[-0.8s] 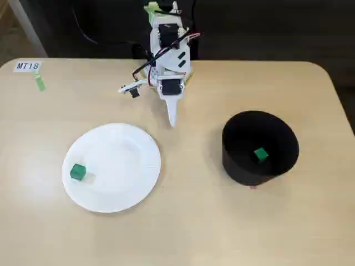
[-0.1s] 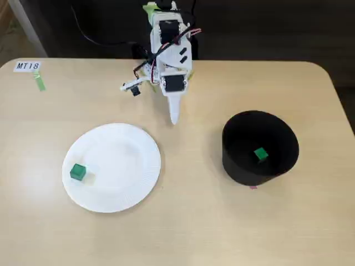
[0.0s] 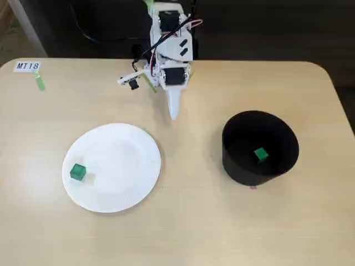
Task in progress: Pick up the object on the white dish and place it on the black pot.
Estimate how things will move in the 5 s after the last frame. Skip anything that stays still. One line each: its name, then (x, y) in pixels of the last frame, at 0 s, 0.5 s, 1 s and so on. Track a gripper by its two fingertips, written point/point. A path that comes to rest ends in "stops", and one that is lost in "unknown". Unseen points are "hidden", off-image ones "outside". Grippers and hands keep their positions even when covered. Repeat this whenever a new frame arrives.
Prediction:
green cube: (78, 172) (78, 172) (78, 172) (78, 172) (78, 172) (78, 172) (78, 172) (79, 171) (81, 165) stops
gripper: (173, 118)/(173, 118) (139, 117)/(139, 117) (109, 117)/(109, 117) (77, 128)/(77, 128) (86, 145)/(86, 145) (90, 150)/(80, 166) (86, 153)/(75, 171) (83, 156)/(73, 172) (84, 155)/(84, 156) (84, 148)/(77, 162) (84, 154)/(73, 174)

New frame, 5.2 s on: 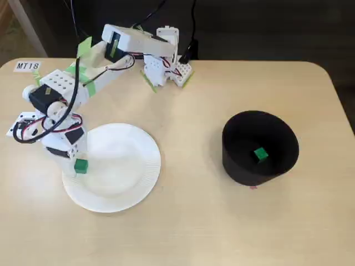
green cube: (81, 166) (80, 162) (95, 156) (184, 122) (253, 117) (268, 135) (254, 157) (241, 159) stops
gripper: (83, 155)/(73, 173) (84, 158)/(80, 165) (78, 160)/(74, 167) (167, 120)/(167, 126) (260, 108)/(267, 112) (269, 136)/(276, 140) (261, 141)/(270, 148) (253, 139)/(257, 142) (197, 87)/(197, 87) (175, 104)/(175, 104) (174, 119)/(174, 119)

